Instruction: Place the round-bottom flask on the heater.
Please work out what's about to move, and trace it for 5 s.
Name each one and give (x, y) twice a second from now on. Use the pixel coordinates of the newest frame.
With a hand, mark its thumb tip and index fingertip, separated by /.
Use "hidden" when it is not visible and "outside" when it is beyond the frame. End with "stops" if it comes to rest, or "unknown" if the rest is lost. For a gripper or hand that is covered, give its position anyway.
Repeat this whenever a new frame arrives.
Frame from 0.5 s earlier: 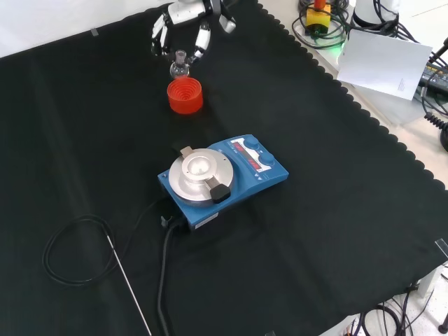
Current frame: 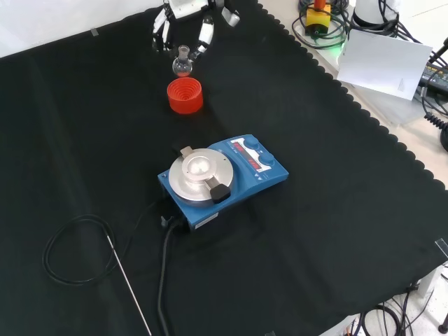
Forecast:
glass round-bottom flask: (183, 63) (190, 75) (198, 87) (199, 102) (199, 118) (199, 134) (200, 144) (200, 150) (200, 156) stops
robot hand: (192, 57)/(174, 55) (201, 70)/(182, 67) (210, 82)/(190, 79) (212, 97)/(191, 95) (212, 113)/(190, 112) (213, 128)/(189, 128) (213, 139)/(190, 139) (212, 145)/(190, 146) (214, 150)/(190, 152) stops

